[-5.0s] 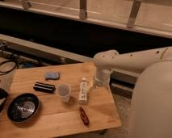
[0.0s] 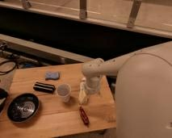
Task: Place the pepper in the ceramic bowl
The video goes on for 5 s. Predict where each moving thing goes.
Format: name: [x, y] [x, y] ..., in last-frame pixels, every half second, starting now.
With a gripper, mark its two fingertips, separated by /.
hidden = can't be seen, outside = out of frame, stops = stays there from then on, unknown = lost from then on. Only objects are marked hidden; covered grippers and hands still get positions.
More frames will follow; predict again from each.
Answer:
red chili pepper: [84, 116] [85, 116] [86, 117] [86, 117] [87, 118] [88, 118] [89, 119] stops
robot's right gripper: [82, 103]/[99, 97] [82, 105]/[99, 99] [82, 107]/[98, 100] [81, 108]/[98, 101] [82, 110]/[98, 103] [82, 111]/[98, 104] [84, 111]/[97, 106] [75, 110]/[90, 101] [63, 108]/[79, 99] [69, 109]/[86, 100] [81, 110]/[99, 104]

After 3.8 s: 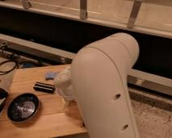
red chili pepper: [90, 119] [90, 119] [90, 119] [90, 119] [90, 119] [90, 118] [89, 117] [89, 115] [89, 114] [89, 113] [89, 112]
robot's right gripper: [65, 109]/[81, 100] [64, 108]/[81, 99] [77, 110]/[95, 102] [80, 111]/[98, 106] [82, 112]/[100, 107] [82, 115]/[99, 109] [84, 118]/[102, 113] [88, 119]/[99, 116] [93, 117]/[95, 117] stops

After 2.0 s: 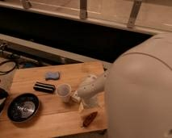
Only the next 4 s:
red chili pepper: [90, 119] [90, 118] [89, 117] [89, 115] [89, 114] [89, 113] [89, 112] [88, 110] [88, 109]
robot's right gripper: [82, 112]/[100, 107] [82, 115]/[99, 109] [84, 118]/[102, 113] [88, 119]/[99, 116] [93, 117]/[95, 117] [94, 117]/[95, 117] [93, 117]/[94, 117] [93, 117]/[94, 116] [89, 110]/[90, 109]

